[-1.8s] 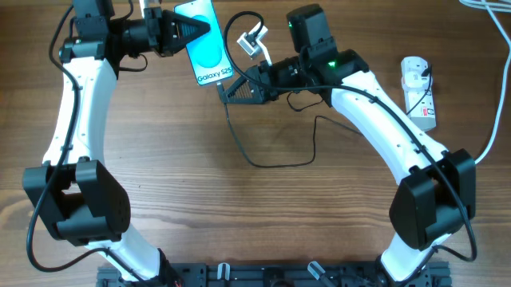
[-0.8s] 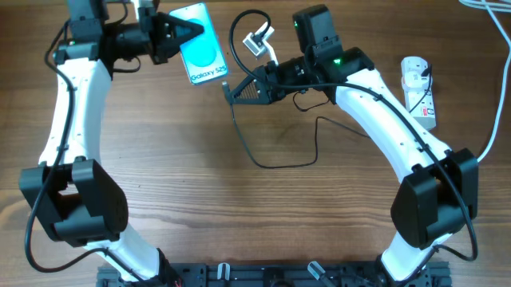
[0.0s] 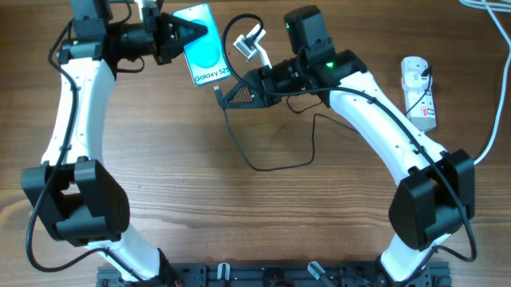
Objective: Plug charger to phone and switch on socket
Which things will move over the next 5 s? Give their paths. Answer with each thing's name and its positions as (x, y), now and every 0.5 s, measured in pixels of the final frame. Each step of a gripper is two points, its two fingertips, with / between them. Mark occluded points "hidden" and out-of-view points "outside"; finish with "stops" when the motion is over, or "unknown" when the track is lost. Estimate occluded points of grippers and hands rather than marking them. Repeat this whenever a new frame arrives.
blue Galaxy S25 phone: (202, 45) (209, 46) (209, 46) (208, 46) (207, 45) (207, 44) (211, 45) (219, 58) (226, 82) (232, 107) (228, 113)
black charging cable: (313, 151) (313, 149) (314, 149) (315, 149) (315, 148) (314, 147) (313, 149) (317, 156) (318, 159) stops
robot's left gripper: (206, 32)/(206, 31) (213, 33)/(212, 32) (212, 33)/(212, 32) (212, 33)/(212, 32) (211, 32)/(211, 32) (211, 32)/(211, 32) (215, 32)/(215, 31) (225, 40)/(225, 39) (231, 83)/(232, 83) (235, 100)/(235, 100) (227, 106)/(238, 101)
robot's right gripper: (221, 104)/(221, 104) (222, 102)/(222, 102) (223, 101)/(223, 101) (225, 100)/(225, 100) (225, 100)/(225, 100) (223, 96)/(223, 96) (222, 93)/(222, 93) (229, 84)/(233, 84) (251, 84)/(271, 86) (259, 90)/(282, 90) (261, 92)/(285, 92)

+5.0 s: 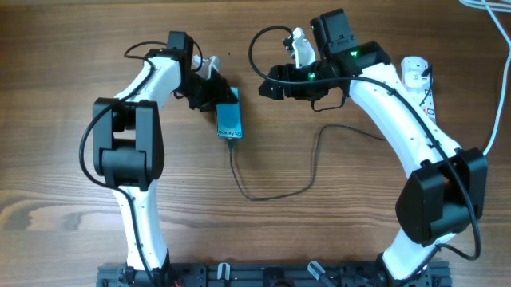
robot's left gripper: (227, 106)/(238, 101) (205, 104)/(234, 96) (160, 69)/(197, 59) (148, 66)/(188, 56) stops
robot's right gripper: (261, 92)/(285, 92) (268, 97)/(292, 97) (354, 66)/(364, 68) (471, 59)/(472, 60) (450, 84)/(451, 84) (444, 89)/(444, 89) (441, 85)/(441, 85) (438, 89)/(438, 89) (432, 87)/(432, 87) stops

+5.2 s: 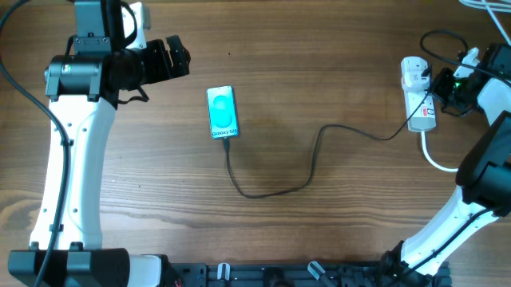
robot's left gripper: (148, 67)/(189, 56) (148, 67)/(189, 56) (148, 67)/(189, 56) (148, 67)/(189, 56) (148, 67)/(189, 56) (148, 67)/(189, 56) (148, 67)/(188, 56) (148, 67)/(188, 56) (146, 73)/(187, 62) (137, 74)/(182, 72) (144, 138)/(189, 146)
robot's right gripper: (428, 89)/(429, 89) (426, 94)/(426, 94) (465, 54)/(466, 54) (412, 94)/(455, 101) (403, 94)/(450, 87) (362, 136)/(412, 113) (343, 158)/(387, 140) stops

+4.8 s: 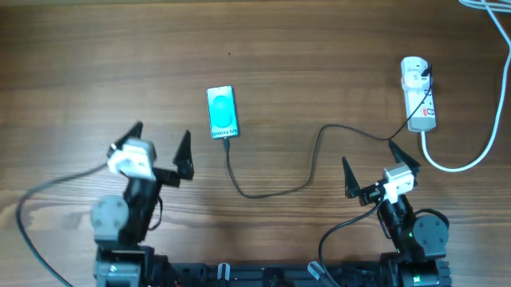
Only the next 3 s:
robot's left gripper: (140, 121)/(186, 129) (149, 150)/(191, 157) stops

